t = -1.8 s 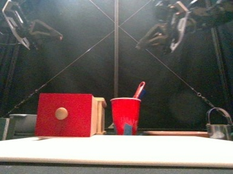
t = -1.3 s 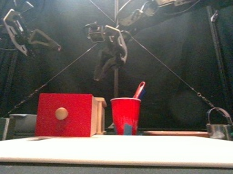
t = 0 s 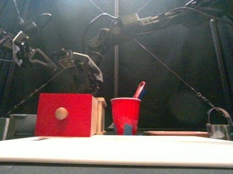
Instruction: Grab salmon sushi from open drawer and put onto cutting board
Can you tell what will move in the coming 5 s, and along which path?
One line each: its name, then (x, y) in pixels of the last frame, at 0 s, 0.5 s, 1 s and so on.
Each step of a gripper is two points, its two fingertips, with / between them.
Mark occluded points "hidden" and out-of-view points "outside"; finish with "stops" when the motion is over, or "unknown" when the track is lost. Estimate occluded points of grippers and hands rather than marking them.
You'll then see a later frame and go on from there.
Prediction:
salmon sushi toy: hidden hidden hidden hidden hidden hidden (126, 79) (145, 106) (160, 127) (163, 131) (163, 131)
robot's left gripper: (52, 65)/(52, 65) (51, 65)/(51, 65) (51, 66)/(51, 66) (51, 66)/(51, 66) (51, 66)/(51, 66) (51, 66)/(51, 66) (52, 64)/(52, 64) (52, 63)/(52, 63) (54, 60)/(54, 60) (54, 59)/(54, 59) (66, 57)/(66, 57)
robot's right gripper: (72, 97)/(80, 103) (71, 102)/(80, 108) (71, 110)/(80, 114) (73, 115)/(81, 117) (75, 112)/(82, 114) (81, 65)/(87, 73) (127, 61)/(139, 71) (137, 90)/(160, 99) (139, 109)/(177, 119) (135, 90)/(163, 102) (127, 89)/(137, 96)

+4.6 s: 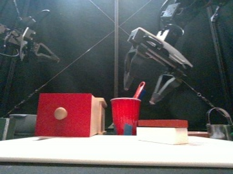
robot's left gripper: (55, 57)/(55, 57) (70, 58)/(70, 58) (85, 75)/(86, 75) (93, 93)/(93, 93) (95, 97)/(95, 97) (95, 97)/(95, 97) (95, 100)/(95, 100) (93, 103)/(93, 103) (90, 107)/(90, 107) stops
robot's right gripper: (129, 83)/(152, 96) (128, 91)/(133, 94) (122, 93)/(124, 96) (101, 105)/(104, 106) (98, 103)/(101, 105) (97, 101)/(100, 103) (88, 60)/(90, 63) (52, 71)/(53, 72) (34, 94)/(35, 95) (44, 106)/(45, 106) (45, 106)/(46, 106)

